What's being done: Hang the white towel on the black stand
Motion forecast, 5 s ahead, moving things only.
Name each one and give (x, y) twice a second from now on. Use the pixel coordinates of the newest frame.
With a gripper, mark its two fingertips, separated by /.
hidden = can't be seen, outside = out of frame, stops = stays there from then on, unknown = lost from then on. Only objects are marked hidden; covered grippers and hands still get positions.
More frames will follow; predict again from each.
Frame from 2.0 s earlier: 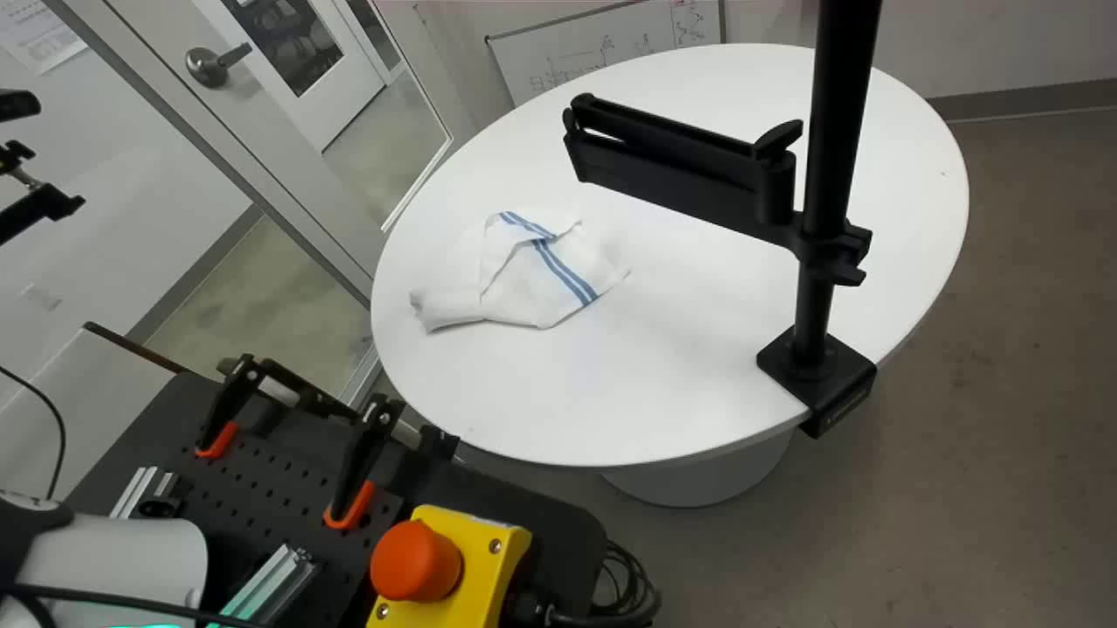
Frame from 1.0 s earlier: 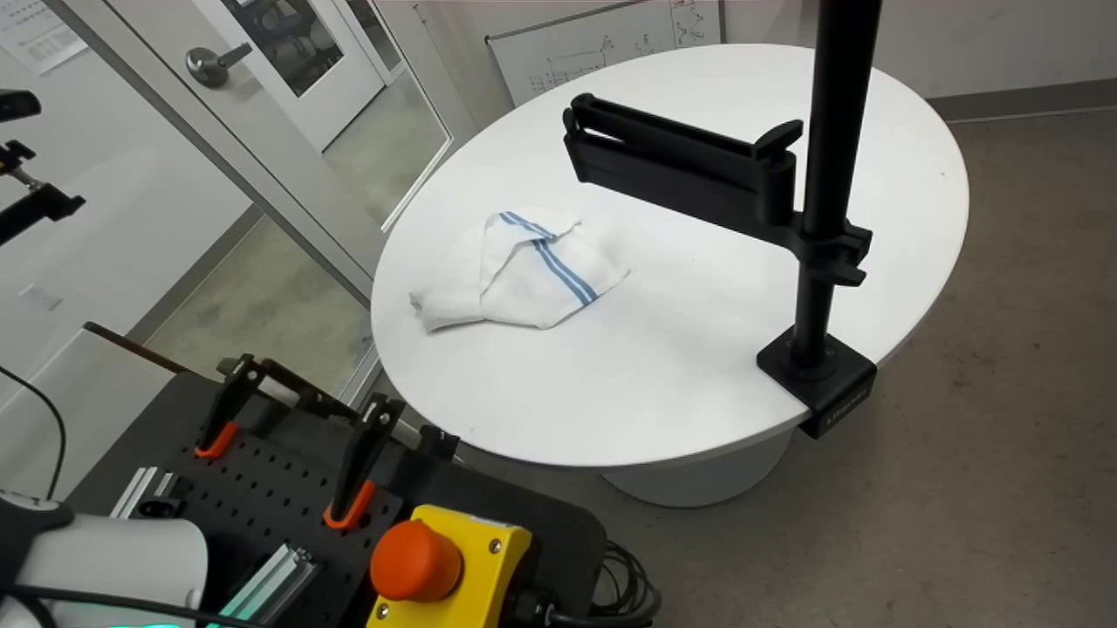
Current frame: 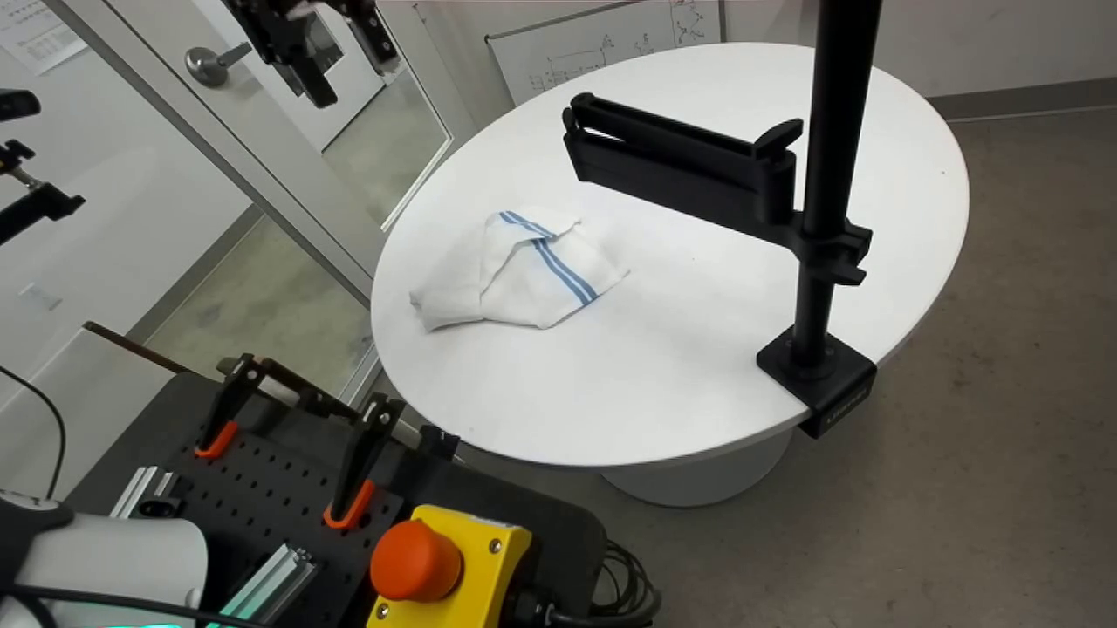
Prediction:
gripper: (391, 72)/(335, 105) (418, 127)/(372, 157) (437, 146)/(393, 171) (448, 157)/(403, 171) (485, 158)/(440, 168) (495, 186)/(451, 193) (488, 203)/(440, 206) (501, 218)/(452, 223) (528, 223)/(480, 230) (531, 228)/(484, 235) (528, 234)/(481, 241)

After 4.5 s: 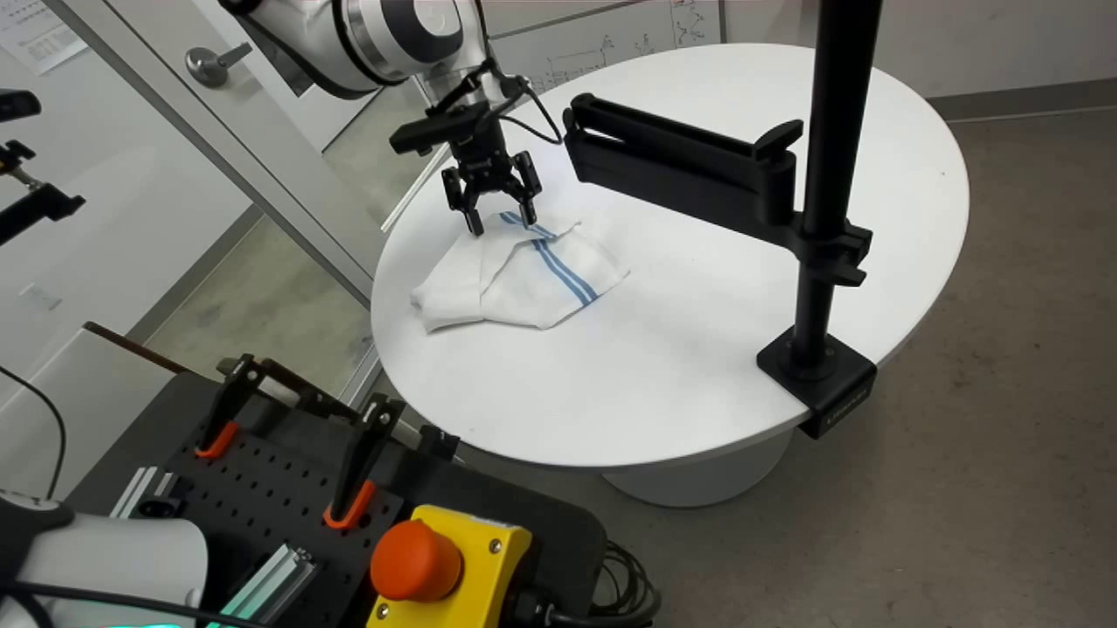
white towel with blue stripes: (522, 276) (522, 276) (522, 276) (522, 276) (522, 276) (522, 276) (522, 271) (529, 224) (505, 190) (467, 162) (428, 148)
gripper: (530, 228)/(483, 235) (529, 233)/(482, 240) (524, 238)/(476, 246) (530, 236)/(486, 246) (519, 245)/(503, 248) (512, 247)/(512, 247) (508, 225)/(508, 225) (478, 159)/(477, 160) (418, 100)/(418, 100) (331, 11)/(330, 12) outside

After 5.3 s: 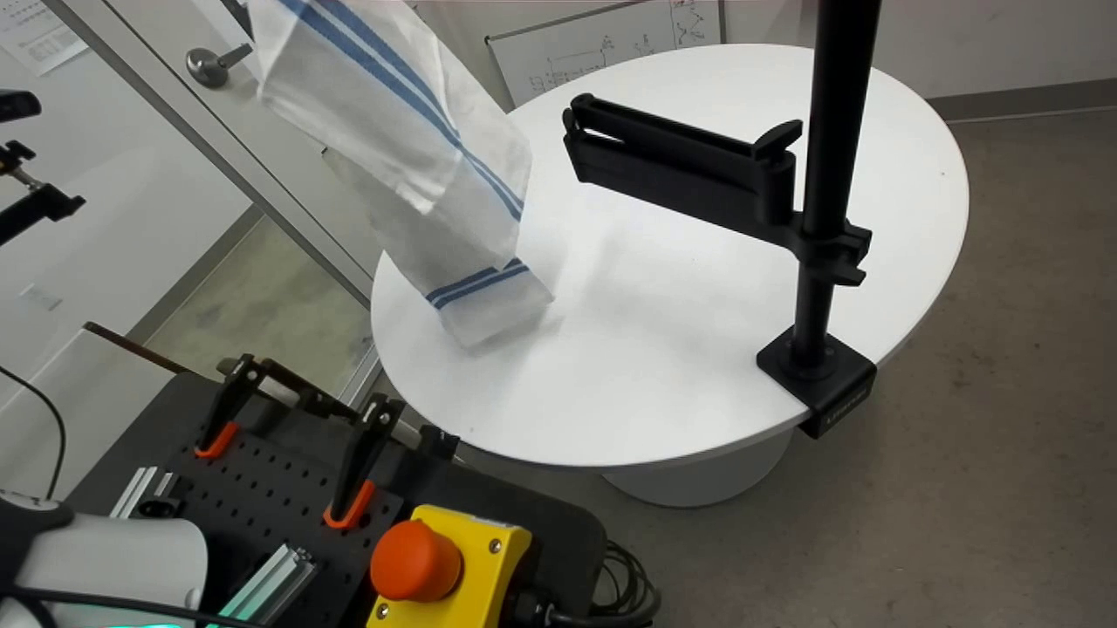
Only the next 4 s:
white towel with blue stripes: (408, 155) (461, 162) (511, 184) (562, 208) (613, 232) stops

